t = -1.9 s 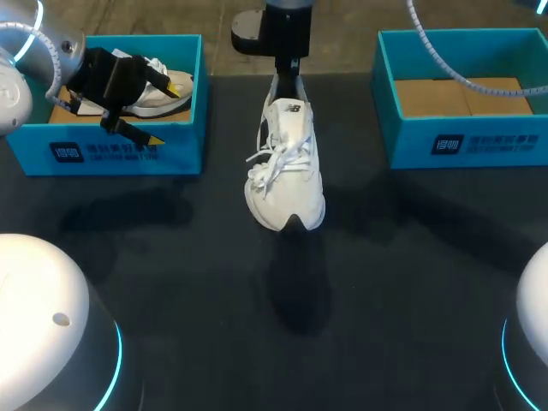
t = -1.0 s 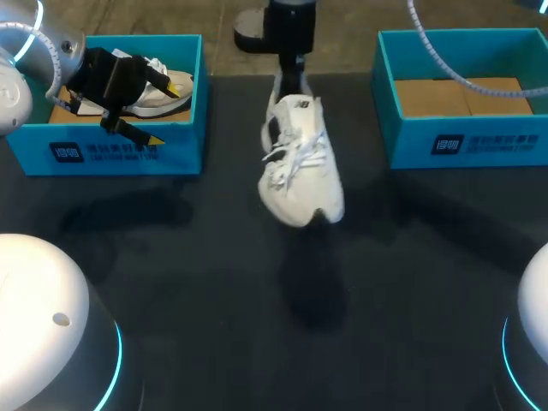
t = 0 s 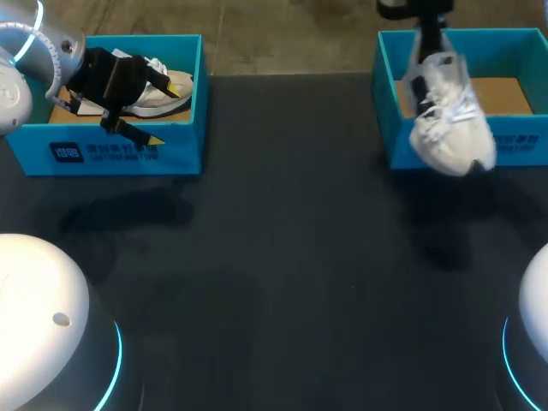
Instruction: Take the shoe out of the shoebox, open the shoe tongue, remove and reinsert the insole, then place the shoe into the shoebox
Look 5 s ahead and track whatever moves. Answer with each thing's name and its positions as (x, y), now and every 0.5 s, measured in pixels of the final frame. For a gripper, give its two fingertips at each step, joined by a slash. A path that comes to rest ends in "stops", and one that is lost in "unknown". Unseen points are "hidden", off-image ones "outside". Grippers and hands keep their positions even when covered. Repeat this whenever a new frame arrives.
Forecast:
white sneaker with black toe tip: (449, 109) (474, 98) (499, 91) (533, 84) (545, 77) (531, 66) (507, 57) (495, 58) (492, 62) (491, 74) (488, 89)
robot's right gripper: (426, 55)/(425, 50) (452, 49)/(451, 44) (461, 48)/(460, 43) (523, 31)/(523, 27) outside outside outside outside outside outside outside

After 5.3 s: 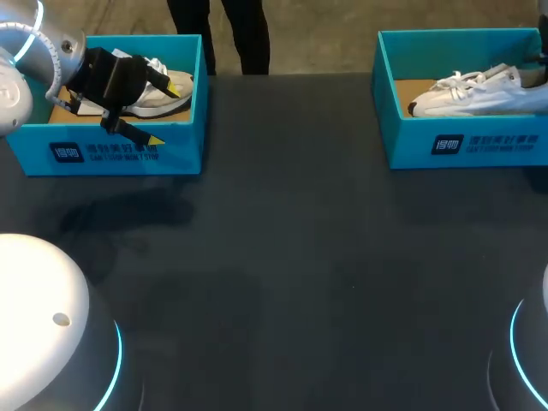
white sneaker with black toe tip: (485, 98) (483, 105) (482, 111) (481, 116) stops
robot's left gripper: (175, 100)/(162, 141) (175, 100)/(162, 141) (175, 100)/(162, 141) (175, 100)/(162, 141) (175, 100)/(162, 141) (175, 100)/(162, 141) (179, 79)/(164, 122) (164, 53)/(139, 91) (136, 44)/(101, 70) (131, 45)/(89, 55) (132, 43)/(90, 52)
robot's right gripper: outside outside outside (546, 122)/outside (540, 116)/outside (539, 90)/outside (534, 94)/outside (536, 104)/outside (532, 109)/outside (521, 123)/outside (515, 132)/outside

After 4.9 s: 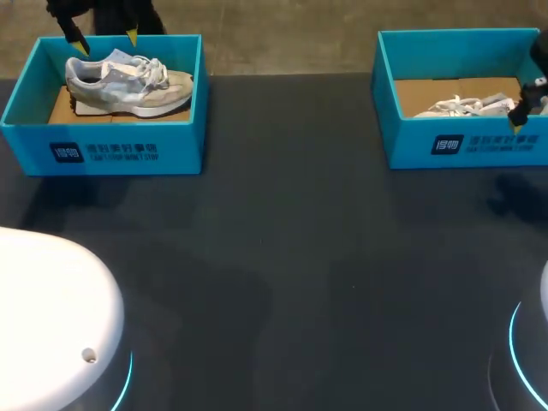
white and beige sneaker: (128, 86) (128, 86) (128, 86) (128, 86) (128, 86) (128, 86) (128, 86) (128, 86) (128, 86) (124, 70) (120, 52)
robot's left gripper: (132, 43)/(90, 52) (128, 45)/(87, 52) (94, 48)/(52, 50) (81, 52)/(41, 53) (79, 61)/(56, 59) (77, 68)/(59, 67) (80, 78)/(63, 78) (82, 86)/(61, 85) (78, 91)/(68, 90) (68, 80)/(61, 79) (62, 50)/(54, 50)

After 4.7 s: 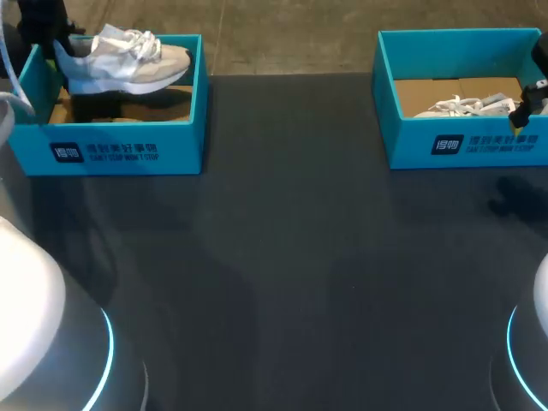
white and beige sneaker: (122, 63) (118, 45) (114, 26) (110, 7) (115, 15) (129, 38) (169, 63) (217, 117) (259, 169) (269, 207) (275, 244)
robot's left gripper: (67, 69)/(59, 69) (53, 37)/(45, 37) (44, 14)/(35, 14) (41, 13)/(32, 13) (43, 23)/(33, 22) (57, 43)/(47, 42) (92, 73)/(82, 73) (128, 125)/(117, 125) (174, 184)/(163, 184) (183, 217)/(173, 217) (194, 251)/(185, 251)

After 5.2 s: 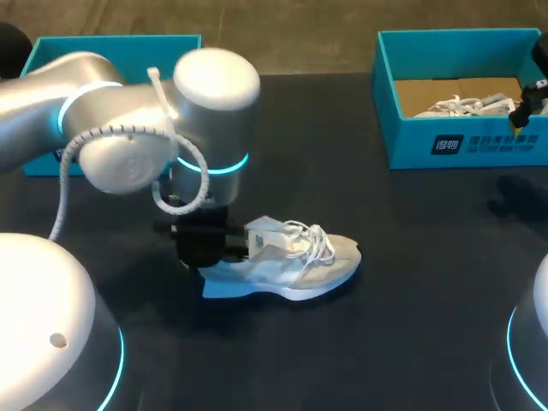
robot's left gripper: (198, 264)/(188, 264) (208, 274)/(199, 274) (232, 256)/(193, 264) (206, 235)/(165, 262) (193, 232)/(157, 265) (188, 229)/(161, 266) (175, 231)/(161, 271) (172, 241)/(166, 282) stops

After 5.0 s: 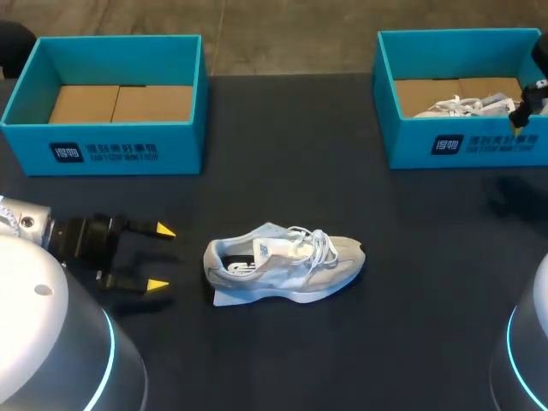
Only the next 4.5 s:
robot's left gripper: (173, 241)/(167, 283) (185, 241)/(181, 281) (204, 250)/(199, 289) (224, 252)/(222, 292) (226, 255)/(225, 288) (227, 251)/(226, 284) (224, 250)/(221, 282) stops
robot's right gripper: (515, 133)/outside (515, 133)/outside (515, 133)/outside (515, 133)/outside (515, 133)/outside (515, 133)/outside (515, 133)/outside (515, 133)/outside (474, 137)/(517, 138) (442, 168)/(486, 169)

